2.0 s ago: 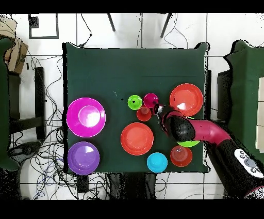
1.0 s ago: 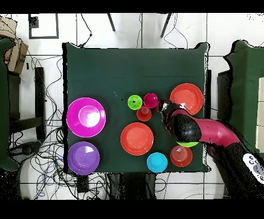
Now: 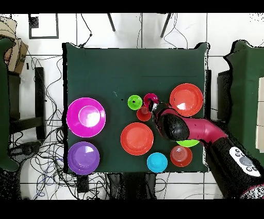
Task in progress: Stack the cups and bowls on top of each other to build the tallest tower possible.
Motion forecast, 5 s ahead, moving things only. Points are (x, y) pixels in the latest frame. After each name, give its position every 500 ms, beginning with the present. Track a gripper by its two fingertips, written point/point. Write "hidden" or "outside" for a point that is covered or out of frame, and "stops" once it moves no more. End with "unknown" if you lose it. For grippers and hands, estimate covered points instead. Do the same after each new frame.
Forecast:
gripper: (153, 98)/(160, 100) (150, 99)/(157, 101) (148, 100)/(155, 101) (148, 101)/(155, 102) (150, 101)/(158, 102) (152, 99)/(160, 100) (153, 98)/(160, 100) (154, 98)/(162, 100) (157, 97)/(164, 99) (159, 96)/(167, 97) (164, 97)/(164, 97)

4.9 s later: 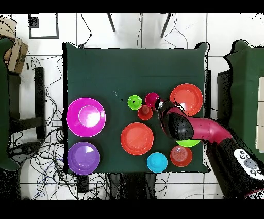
magenta cup: (153, 100) (153, 100) (153, 100) (153, 100) (153, 100) (153, 100) (153, 100) (152, 102) (151, 104) stops
small orange cup: (145, 112) (145, 112) (145, 112) (145, 112) (145, 112) (145, 112) (145, 112) (144, 113) (138, 115) (132, 117) (132, 117)
gripper: (163, 97)/(163, 97) (164, 99)/(164, 99) (161, 100)/(161, 100) (160, 102)/(160, 102) (159, 101)/(159, 101) (158, 101)/(158, 101) (157, 101)/(157, 101) (153, 104)/(153, 104) (150, 106)/(150, 106) (151, 106)/(151, 106) (154, 102)/(154, 102)

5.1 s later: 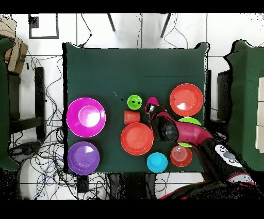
magenta cup: (152, 105) (155, 103) (154, 100) (154, 98) (156, 95) (155, 93) stops
gripper: (155, 102)/(155, 102) (158, 98)/(158, 98) (158, 97)/(158, 97) (155, 95)/(158, 96) (154, 93)/(161, 95) (157, 92)/(164, 94) (156, 92)/(164, 94) (149, 99)/(156, 101) (145, 114)/(153, 116) (144, 130)/(152, 132) (150, 135)/(158, 138)

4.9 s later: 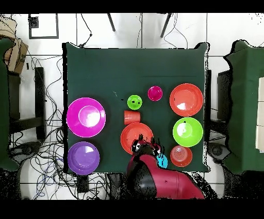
gripper: (145, 135)/(153, 137) (163, 138)/(171, 142) (163, 140)/(171, 143) (147, 139)/(155, 142) (136, 140)/(144, 142) (132, 141)/(140, 143) (132, 143)/(139, 145) (133, 144)/(140, 147) (135, 141)/(142, 144) (138, 135)/(146, 138) (142, 127)/(149, 131)

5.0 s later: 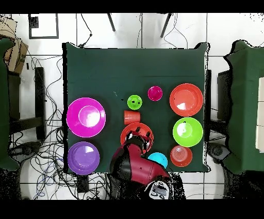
gripper: (142, 127)/(149, 131) (144, 121)/(151, 125) (143, 120)/(149, 124) (141, 119)/(147, 124) (136, 121)/(142, 125) (134, 123)/(140, 127) (138, 123)/(144, 127) (136, 123)/(143, 126) (134, 123)/(141, 126) (133, 123)/(139, 126) (131, 123)/(138, 127)

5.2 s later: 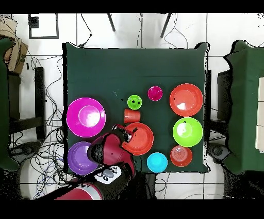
gripper: (131, 123)/(137, 126) (130, 122)/(136, 126) (130, 122)/(136, 126) (129, 123)/(135, 127) (128, 123)/(134, 127) (126, 120)/(132, 124) (125, 118)/(131, 122) (126, 116)/(132, 120) (128, 116)/(134, 120) stops

